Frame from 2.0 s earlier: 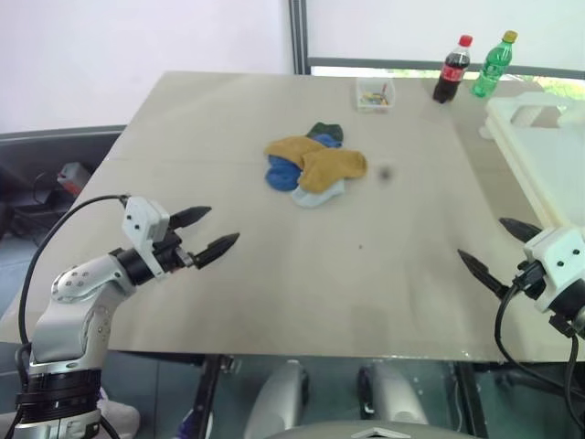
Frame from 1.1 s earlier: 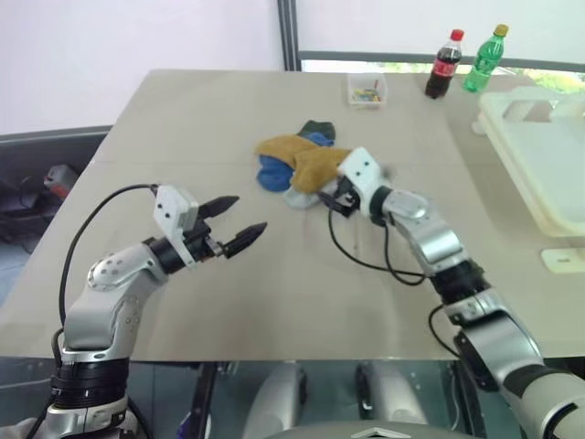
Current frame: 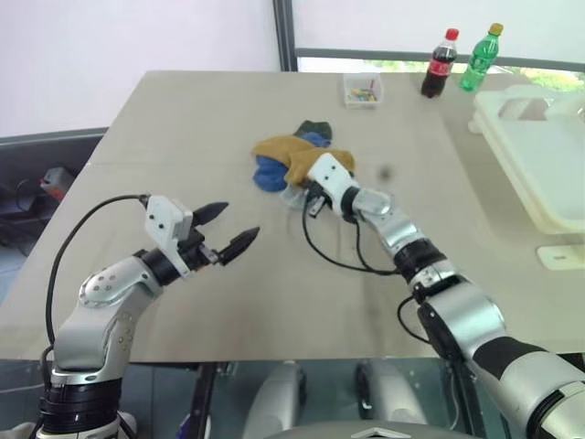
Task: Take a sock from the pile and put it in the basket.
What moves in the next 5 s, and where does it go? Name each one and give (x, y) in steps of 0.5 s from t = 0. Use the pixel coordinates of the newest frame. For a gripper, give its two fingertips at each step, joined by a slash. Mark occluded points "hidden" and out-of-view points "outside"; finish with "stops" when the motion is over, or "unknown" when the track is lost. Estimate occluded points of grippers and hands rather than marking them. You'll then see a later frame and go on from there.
mustard yellow sock: (317, 166) (324, 209) (327, 225) (328, 227) (330, 242) (325, 256) (335, 265) (335, 265) (334, 258) (295, 213) (369, 225)
pale blue sock: (307, 191) (298, 199) (302, 204) (300, 200) (300, 197) (303, 195) stops
left gripper: (229, 203)/(261, 227) (237, 201)/(267, 226) (244, 203)/(271, 229) (250, 208)/(278, 233) (253, 210)/(280, 235) (258, 212)/(283, 237) (258, 209)/(282, 235) (261, 209)/(284, 235) (264, 233)/(275, 270) (258, 254)/(255, 301) (276, 241)/(280, 284)
right gripper: (304, 185)/(312, 179) (315, 238)/(320, 233) (322, 252)/(325, 246) (327, 249)/(330, 244) (324, 262)/(328, 257) (320, 268)/(324, 262) (348, 296)/(350, 275) (337, 301)/(336, 281) (335, 289)/(339, 280) (308, 210)/(312, 205) (381, 232)/(386, 228)

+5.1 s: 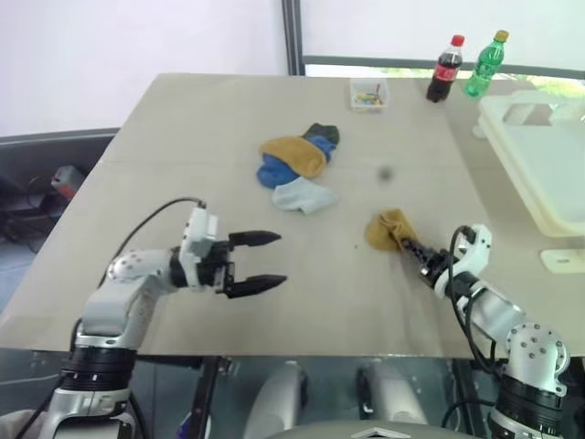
mustard yellow sock: (390, 230) (399, 226) (409, 225) (422, 225) (435, 224) (437, 225) (410, 235) (367, 253) (365, 259) (371, 270) (371, 272)
left gripper: (282, 237)/(287, 278) (314, 228)/(323, 267) (318, 229)/(328, 267) (324, 230)/(336, 267) (329, 231)/(343, 268) (326, 232)/(341, 268) (321, 234)/(336, 269) (315, 235)/(331, 269) (320, 242)/(335, 270) (329, 263)/(337, 275) (325, 252)/(333, 260)
right gripper: (401, 242)/(406, 239) (443, 232)/(445, 223) (448, 227)/(450, 219) (455, 228)/(457, 221) (462, 229)/(465, 222) (434, 225)/(438, 220) (385, 237)/(390, 233) (350, 256)/(359, 247) (370, 256)/(385, 243) (398, 266)/(409, 260) (401, 264)/(414, 255)

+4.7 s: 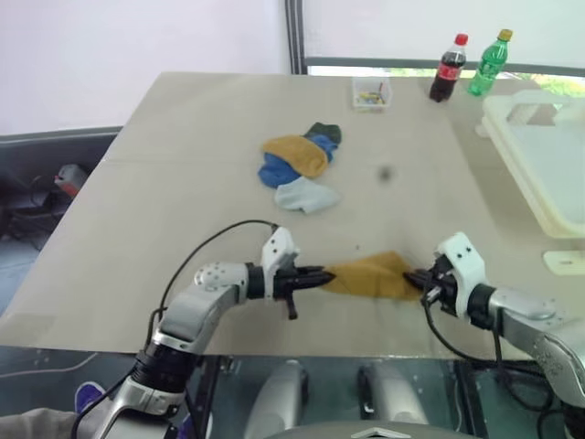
mustard yellow sock: (376, 277) (368, 269) (359, 260) (353, 253) (359, 266) (382, 262) (385, 263) (387, 263) (392, 269) stops
left gripper: (331, 271)/(335, 276) (320, 240)/(331, 250) (310, 210)/(326, 223) (303, 201)/(323, 219) (307, 220)/(323, 241) (305, 216)/(321, 235) (308, 213)/(323, 232) (311, 211)/(325, 230) (326, 213)/(342, 231) (321, 175)/(339, 187) (320, 159)/(335, 167)
right gripper: (403, 274)/(411, 272) (399, 257)/(416, 245) (395, 240)/(421, 217) (386, 237)/(416, 206) (379, 270)/(392, 259) (406, 261)/(411, 251) (408, 261)/(413, 251) (411, 262)/(415, 251) (413, 260)/(421, 246) (401, 232)/(421, 207) (397, 219)/(424, 189)

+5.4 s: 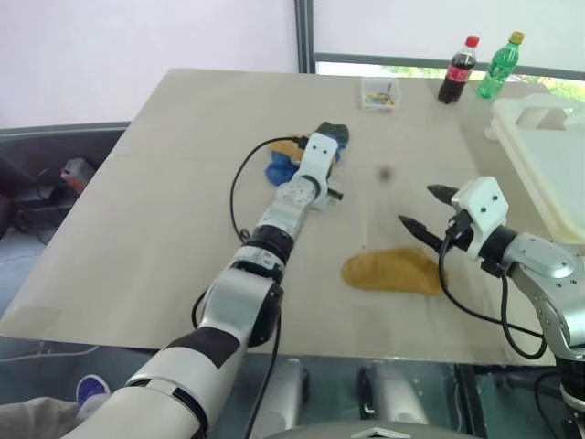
mustard yellow sock: (304, 155) (304, 154) (304, 152) (315, 155) (359, 179) (366, 198) (367, 203) (364, 200) (356, 202) (363, 210) (372, 220)
left gripper: (322, 157)/(332, 162) (324, 158)/(330, 161) (324, 157)/(328, 159) (340, 158)/(343, 161) (385, 174)/(386, 177) (354, 185)/(355, 189) (349, 174)/(351, 177) (357, 171)/(358, 175) (332, 203)/(333, 207) (326, 214)/(335, 218) (326, 216)/(344, 222)
right gripper: (398, 215)/(427, 187) (399, 217)/(427, 189) (399, 220)/(428, 192) (398, 221)/(426, 193) (404, 223)/(433, 196) (412, 227)/(442, 202) (411, 229)/(440, 205) (417, 234)/(448, 211) (392, 221)/(420, 205) (392, 220)/(413, 209) (401, 223)/(414, 216)

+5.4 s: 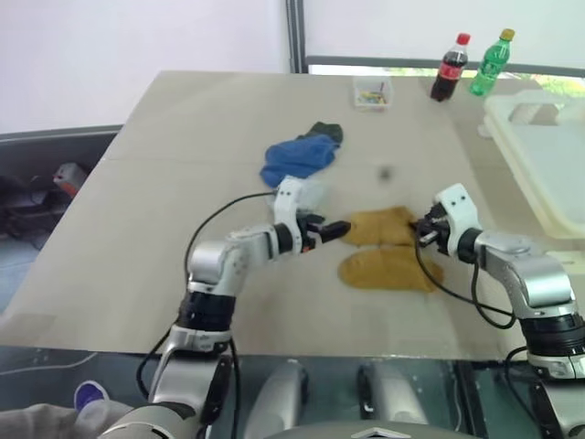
mustard yellow sock: (390, 269) (390, 269) (390, 269) (390, 270) (390, 271) (391, 271) (397, 271) (415, 274) (424, 278) stops
mustard yellow sock: (380, 227) (383, 232) (386, 247) (389, 267) (390, 269) (391, 269) (396, 269) (413, 271) (424, 275) stops
left gripper: (326, 219)/(351, 225) (344, 222)/(355, 227) (353, 241)/(354, 244) (343, 254)/(352, 264) (328, 245)/(347, 265) (339, 255)/(356, 271) (380, 266)/(382, 270) (408, 258)/(410, 262) (444, 257)/(446, 261) (438, 257)/(442, 268) (392, 241)/(400, 269)
right gripper: (409, 225)/(415, 222) (412, 229)/(418, 225) (418, 244)/(423, 241) (422, 263)/(432, 255) (415, 266)/(427, 255) (396, 274)/(400, 270) (397, 274)/(402, 269) (413, 279)/(418, 273) (442, 290)/(452, 279) (446, 290)/(462, 277) (424, 280)/(442, 268)

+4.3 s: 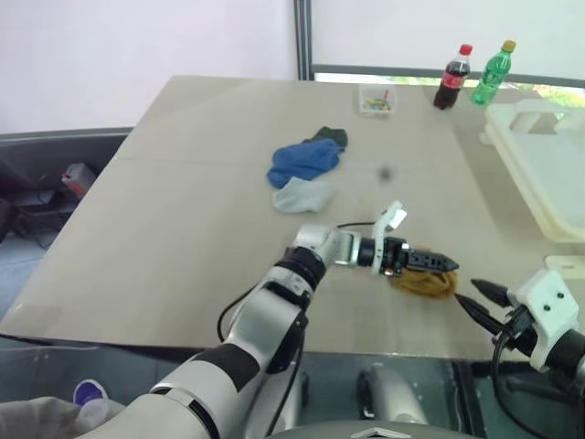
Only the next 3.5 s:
mustard yellow sock: (424, 276) (423, 275) (422, 273) (456, 206) (526, 128) (550, 161) (556, 170) (556, 170)
mustard yellow sock: (424, 274) (423, 273) (422, 271) (456, 204) (526, 126) (549, 158) (555, 167) (556, 167)
left gripper: (456, 263)/(459, 267) (410, 247)/(417, 268) (365, 231)/(375, 270) (368, 213)/(381, 257) (377, 193)/(396, 237) (381, 169)/(405, 209) (359, 159)/(387, 194) (287, 189)/(310, 224)
right gripper: (454, 294)/(470, 280) (433, 284)/(450, 272) (411, 274)/(430, 263) (446, 205)/(457, 197) (522, 123)/(529, 119) (539, 155)/(544, 149) (538, 166)/(547, 141) (458, 254)/(487, 226)

